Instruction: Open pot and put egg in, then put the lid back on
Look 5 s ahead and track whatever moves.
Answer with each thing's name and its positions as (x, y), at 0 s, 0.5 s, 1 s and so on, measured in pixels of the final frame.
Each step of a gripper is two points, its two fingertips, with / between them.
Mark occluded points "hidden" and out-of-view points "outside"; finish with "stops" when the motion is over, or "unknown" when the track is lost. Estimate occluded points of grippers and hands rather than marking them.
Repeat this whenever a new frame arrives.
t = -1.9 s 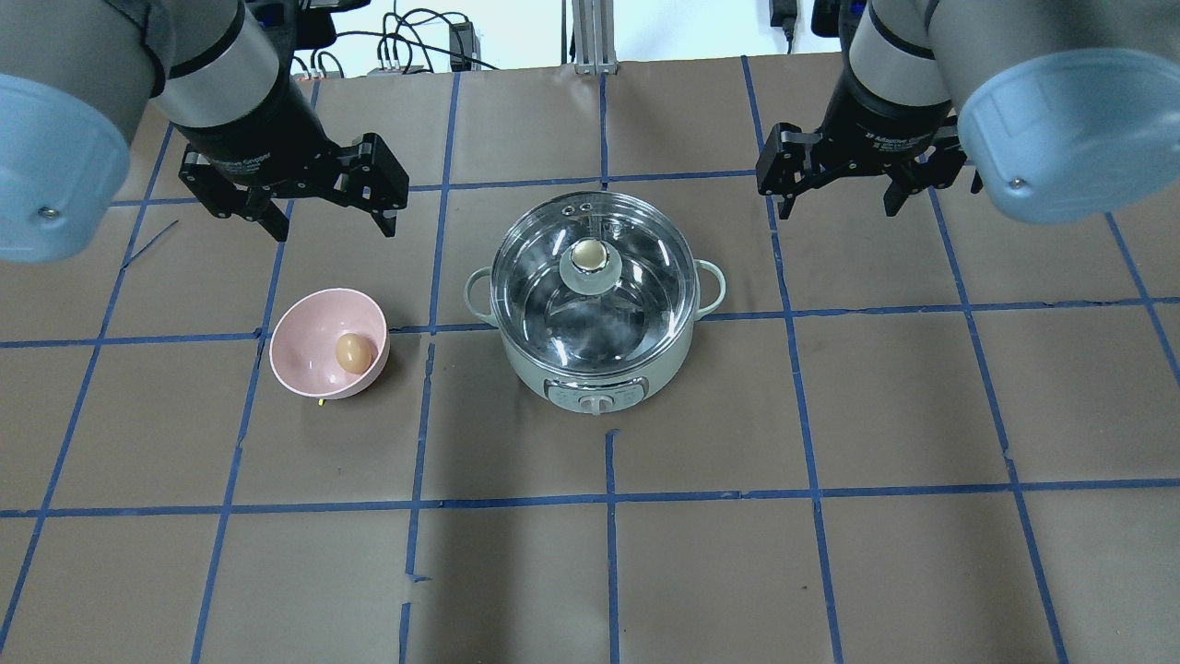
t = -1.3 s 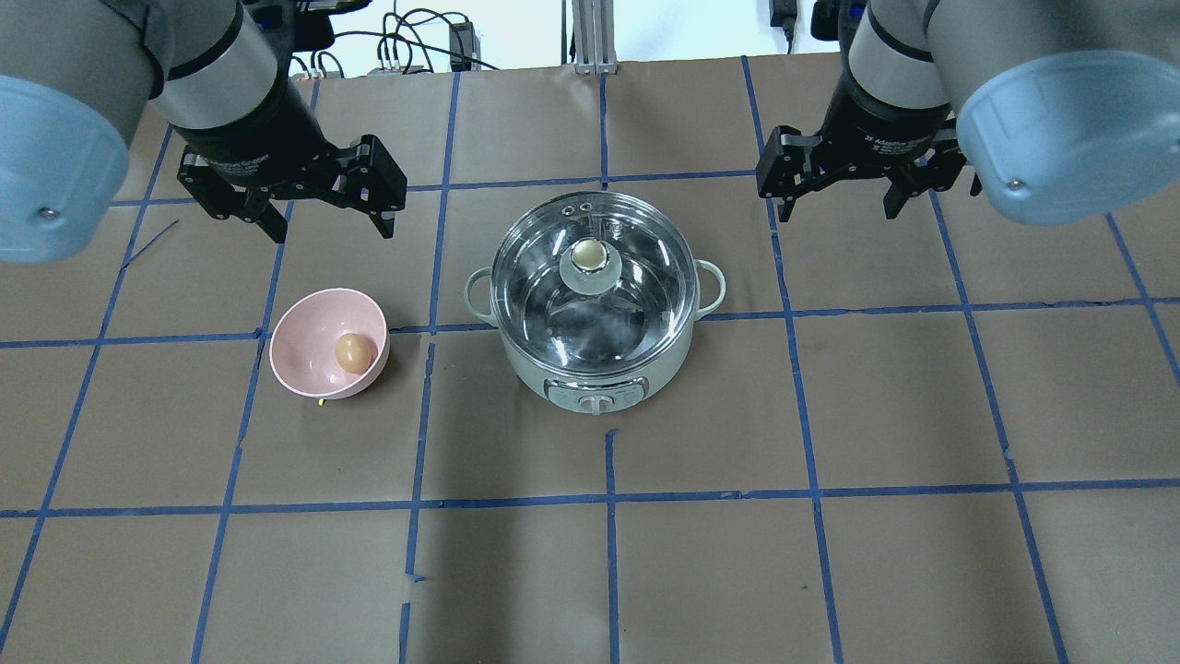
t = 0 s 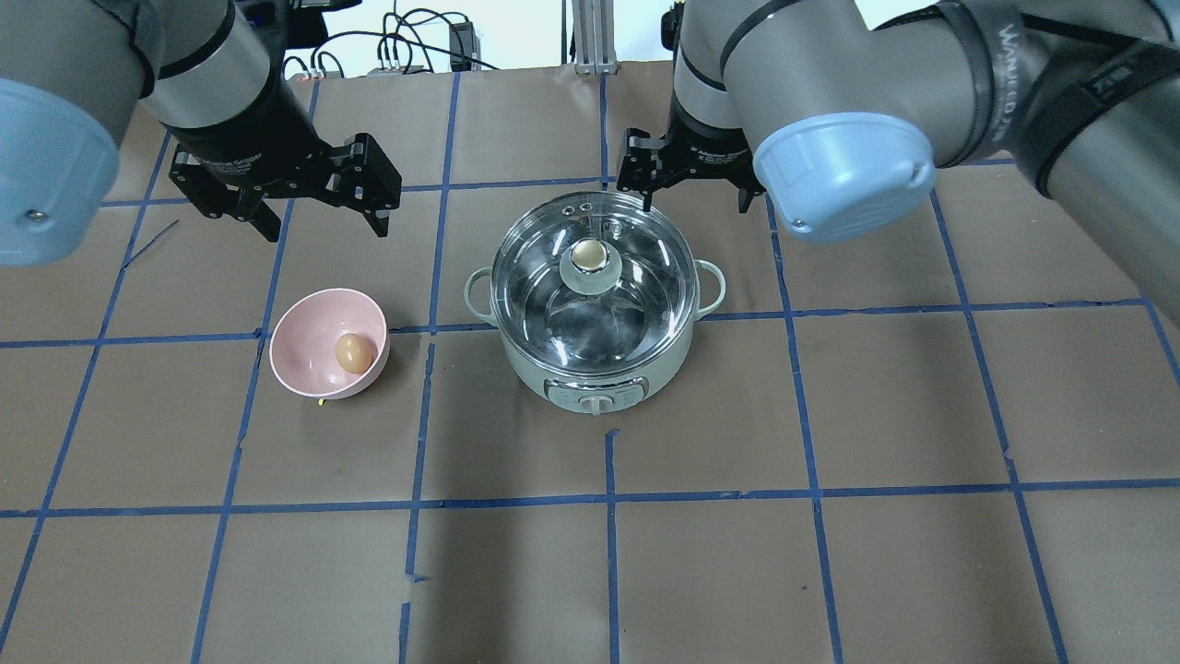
glass pot lid: (594, 282) (594, 282) (594, 282) (594, 282) (594, 282) (597, 273) (670, 262) (754, 251) (839, 240) stops
robot's left gripper: (282, 233)/(381, 228) (282, 235)/(380, 230) (277, 238)/(374, 231) (270, 287)/(357, 279) (283, 310)/(355, 308) (287, 330)/(353, 329) (302, 346)/(365, 344) stops
robot's right gripper: (652, 204)/(740, 206) (582, 213)/(664, 222) (549, 234)/(628, 244) (551, 246)/(628, 254) (559, 260)/(627, 267) (575, 255)/(616, 258) (652, 198)/(698, 200) (813, 186)/(866, 186) (818, 212)/(868, 212) stops

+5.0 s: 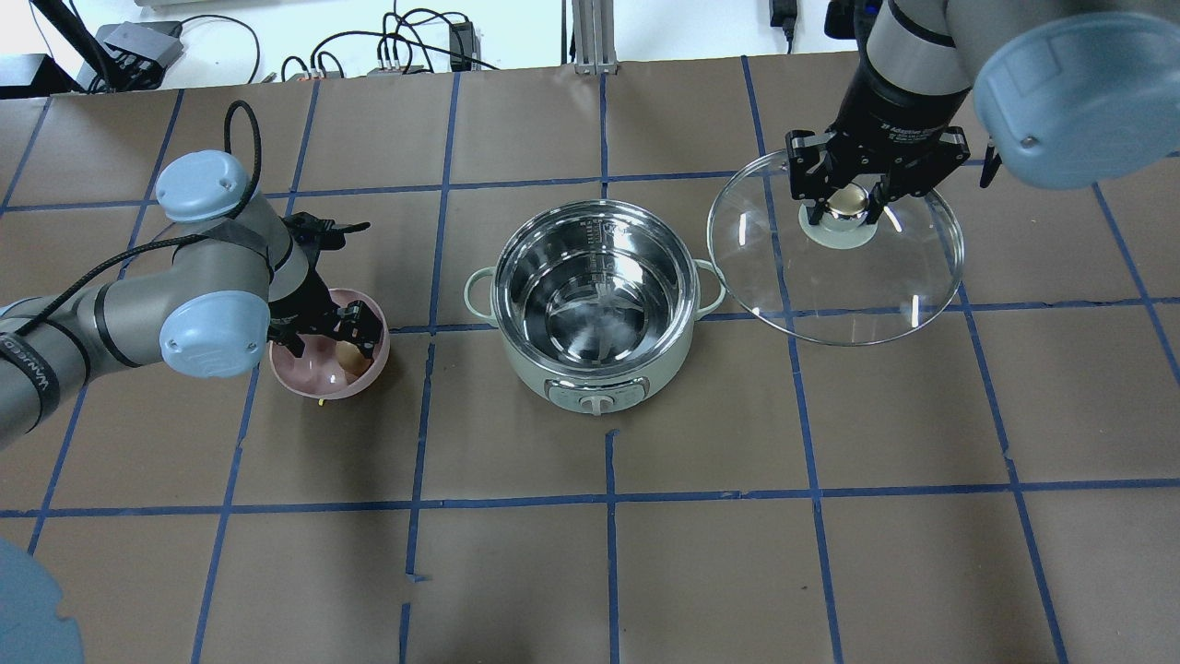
brown egg: (354, 350) (354, 350) (352, 352) (344, 356) (341, 358) (339, 353) (337, 332) (367, 288) (501, 266) (598, 281) (605, 303)
robot's left gripper: (304, 352)/(368, 352) (308, 354)/(371, 355) (309, 355)/(371, 355) (321, 358)/(364, 359) (328, 360)/(359, 360) (327, 358)/(359, 358) (325, 332)/(358, 332) (354, 281)/(392, 280) (485, 266)/(523, 262) (584, 284)/(619, 279) (588, 302)/(623, 301)

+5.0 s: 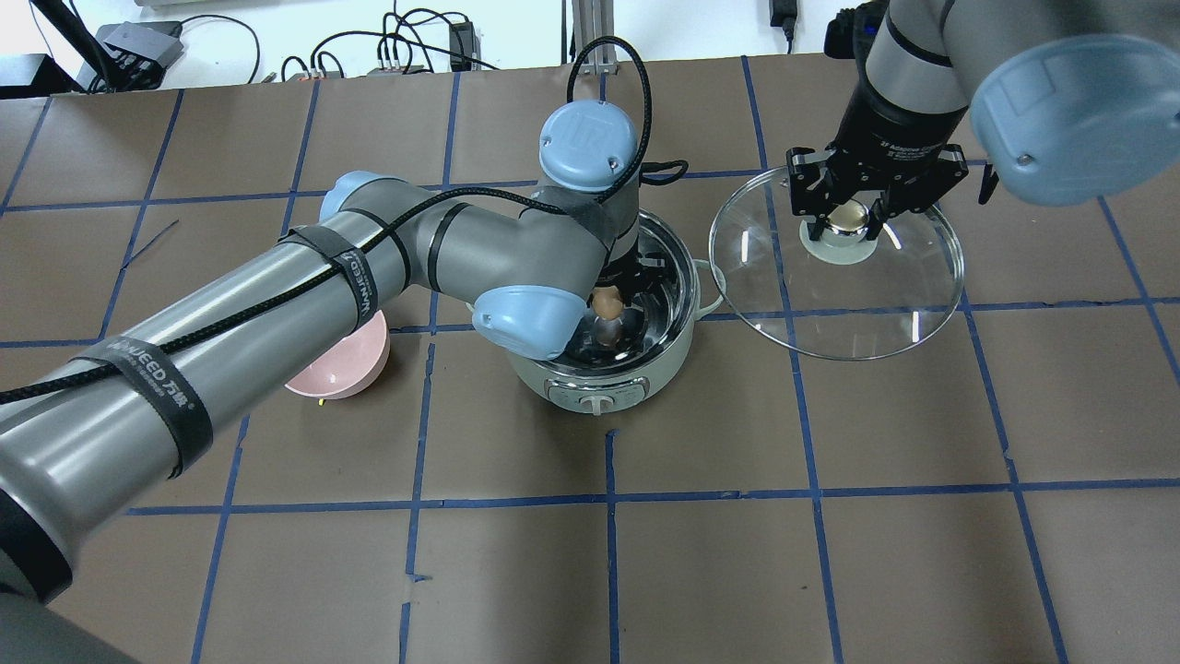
glass pot lid: (837, 260) (827, 261) (818, 262) (815, 263) (812, 265) (761, 261) (669, 255) (622, 265) (584, 277) stops
brown egg: (605, 303) (604, 307) (603, 311) (611, 313) (619, 314) (634, 315) (653, 315) stops
robot's left gripper: (588, 302)/(623, 301) (586, 310)/(620, 309) (584, 314)/(619, 313) (576, 310)/(628, 309) (544, 281)/(618, 277) (447, 266)/(534, 261) (335, 259)/(431, 249) (322, 250)/(419, 239) (321, 253)/(418, 242) (319, 252)/(416, 243) (310, 247)/(407, 247)
robot's right gripper: (814, 234)/(864, 234) (799, 230)/(848, 230) (795, 233)/(844, 234) (794, 235)/(843, 235) (794, 239)/(843, 240) (741, 240)/(789, 243) (645, 223)/(691, 229) (603, 230)/(647, 238) (564, 243)/(606, 252) (566, 254)/(607, 262) (568, 257)/(609, 264)

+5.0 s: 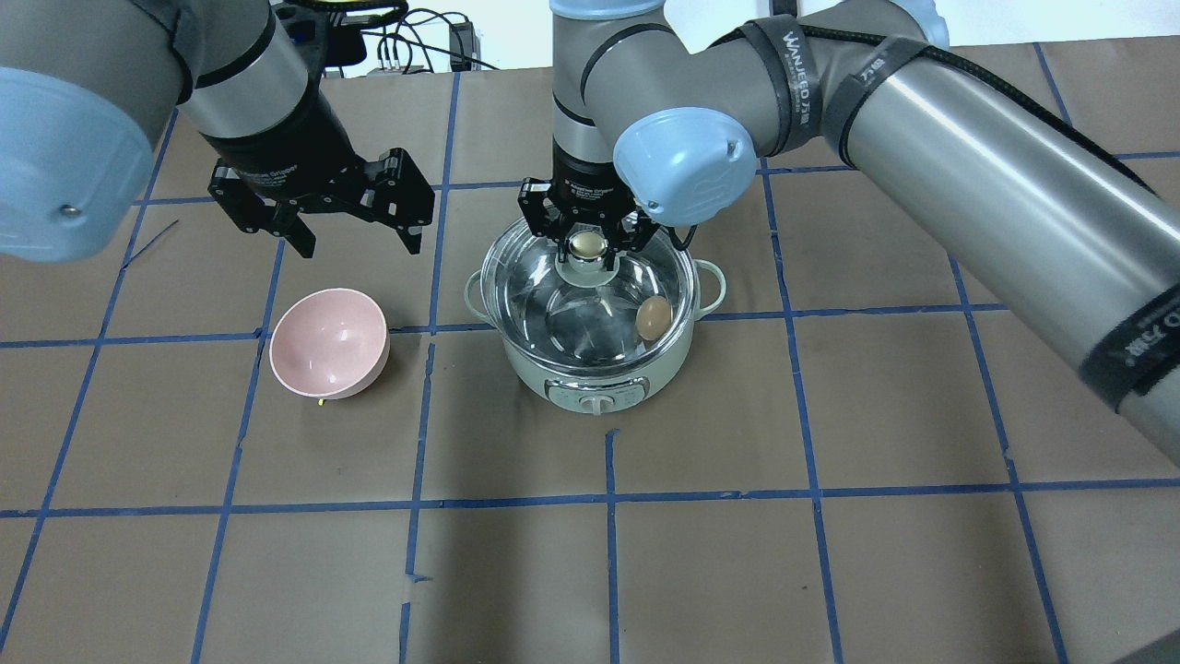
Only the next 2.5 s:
robot's right gripper: (568, 257)/(609, 264) (570, 255)/(611, 262) (570, 254)/(612, 261) (569, 253)/(613, 261) (566, 239)/(621, 250) (682, 151)/(747, 166)

